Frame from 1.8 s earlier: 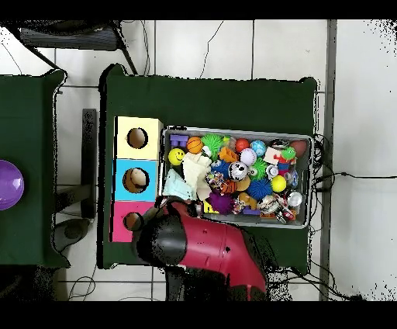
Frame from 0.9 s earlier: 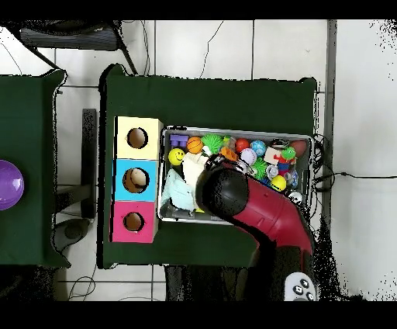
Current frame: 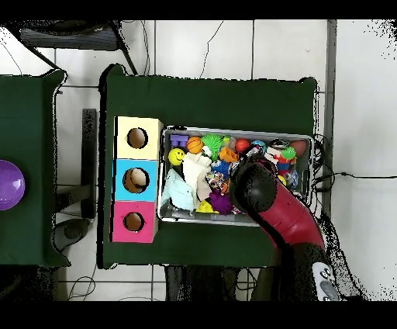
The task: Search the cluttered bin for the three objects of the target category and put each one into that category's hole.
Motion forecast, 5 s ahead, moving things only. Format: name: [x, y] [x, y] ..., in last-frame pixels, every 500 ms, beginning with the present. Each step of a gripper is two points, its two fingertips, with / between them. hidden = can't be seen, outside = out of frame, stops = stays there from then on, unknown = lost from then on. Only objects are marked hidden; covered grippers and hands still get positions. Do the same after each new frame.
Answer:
robot gripper: [247, 166]/[261, 158] [228, 172]/[242, 162] [221, 176]/[235, 166] [225, 182]/[239, 171] [223, 187]/[237, 176] [214, 192]/[229, 181] [208, 195]/[223, 183] [207, 197]/[222, 186] [207, 199]/[222, 188] [215, 198]/[230, 187] [220, 196]/[235, 184]

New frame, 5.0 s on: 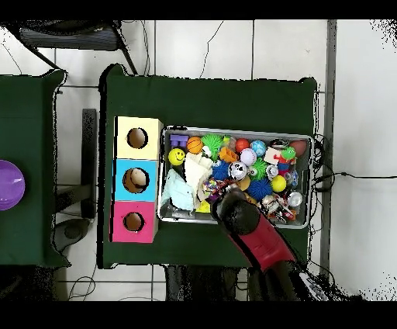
orange striped tiger toy: [228, 187] [228, 187] [227, 187] [225, 186] [225, 180] [228, 172] [230, 165] [232, 163] [226, 158] [235, 175] [238, 182]
multicoloured spotted plush toy: [213, 187] [213, 187] [212, 186] [212, 184] [212, 180] [214, 173] [216, 167] [217, 164] [215, 153] stops
robot gripper: [220, 196]/[235, 184] [218, 194]/[233, 183] [216, 193]/[230, 183] [214, 190]/[225, 182] [214, 184]/[223, 177] [215, 178]/[225, 170] [217, 171]/[227, 164] [218, 170]/[228, 161] [211, 173]/[226, 161] stops

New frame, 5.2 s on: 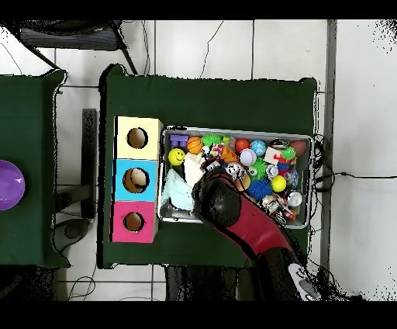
robot gripper: [208, 174]/[223, 163] [212, 176]/[226, 165] [222, 184]/[237, 173] [229, 190]/[244, 179] [229, 193]/[244, 182] [228, 193]/[243, 182] [227, 193]/[242, 182] [224, 194]/[238, 184] [224, 193]/[235, 185] [224, 191]/[232, 184] [222, 186]/[230, 179]

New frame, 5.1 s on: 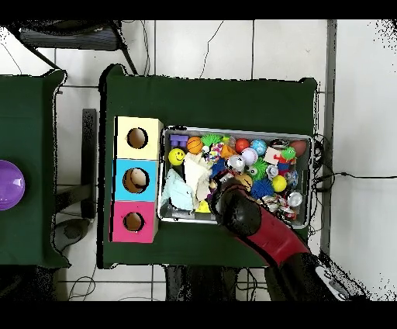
orange striped tiger toy: hidden hidden hidden hidden hidden [124, 238] [121, 236] [120, 235] [122, 234] [125, 231] [126, 228]
robot gripper: [222, 185]/[230, 179] [213, 183]/[221, 176] [193, 182]/[201, 176] [171, 185]/[179, 179] [151, 201]/[159, 195] [128, 230]/[137, 224] [119, 238]/[127, 232] [118, 238]/[126, 232] [121, 236]/[129, 230] [124, 233]/[132, 226] [126, 230]/[134, 224]

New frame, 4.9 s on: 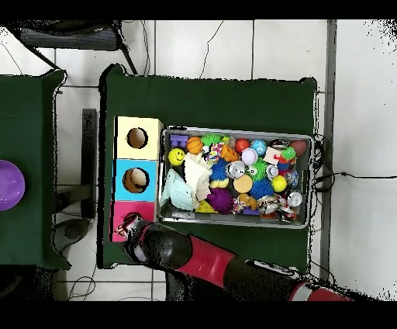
orange striped tiger toy: [126, 228] [126, 227] [130, 222] [130, 222] [132, 222] hidden hidden hidden hidden hidden hidden
robot gripper: [126, 230]/[134, 224] [127, 228]/[135, 222] [129, 225]/[137, 219] [128, 227]/[141, 217] [129, 227]/[143, 215] [136, 219]/[151, 208] [154, 200]/[169, 189] [183, 186]/[198, 175] [212, 190]/[226, 179] [243, 195]/[257, 184] [252, 203]/[267, 192]

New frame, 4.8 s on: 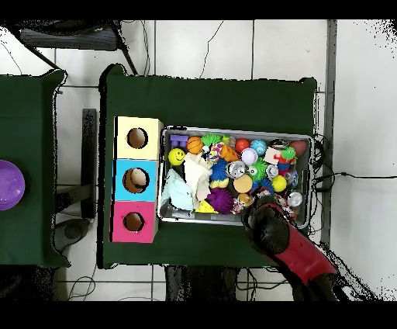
brown plush dog: [246, 201] [245, 201] [244, 201] [244, 201] [244, 201] [244, 202] [244, 203] [243, 203] [240, 201] [239, 197] [237, 192]
robot gripper: [254, 202]/[268, 191] [251, 204]/[265, 193] [243, 206]/[258, 195] [239, 207]/[253, 196] [239, 209]/[253, 198] [238, 210]/[253, 199] [238, 209]/[252, 198] [239, 206]/[249, 198] [237, 205]/[245, 198] [235, 201]/[243, 194] [232, 195]/[240, 189]

